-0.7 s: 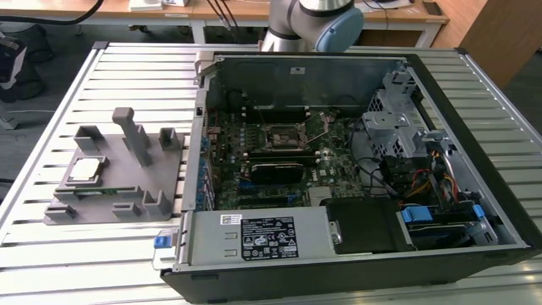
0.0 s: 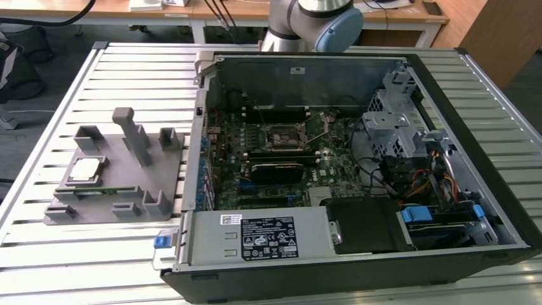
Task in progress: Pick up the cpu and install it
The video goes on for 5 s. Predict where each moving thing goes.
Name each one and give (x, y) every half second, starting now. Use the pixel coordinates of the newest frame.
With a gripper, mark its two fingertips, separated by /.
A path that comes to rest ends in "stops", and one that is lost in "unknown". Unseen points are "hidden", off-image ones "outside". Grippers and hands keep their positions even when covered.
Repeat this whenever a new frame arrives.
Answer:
gripper: (12, 103)/(11, 103) (12, 103)/(12, 103) (13, 103)/(13, 103) (17, 103)/(16, 103) (19, 104)/(18, 104) (27, 105)/(17, 105) (36, 106)/(11, 106) (43, 108)/(7, 107) (48, 110)/(6, 110) (50, 112)/(9, 112) (55, 114)/(10, 114)

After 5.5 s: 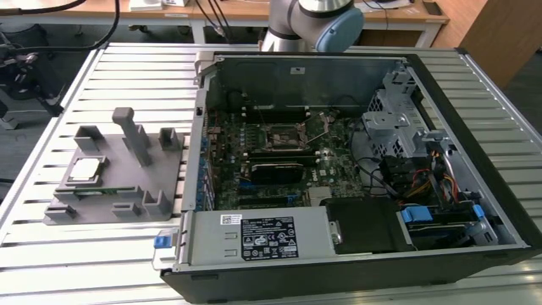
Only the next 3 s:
gripper: (60, 117)/(11, 117) (63, 121)/(15, 121) (65, 124)/(18, 124) (70, 128)/(23, 128) (74, 131)/(28, 132) (77, 135)/(32, 135) (78, 137)/(34, 137)

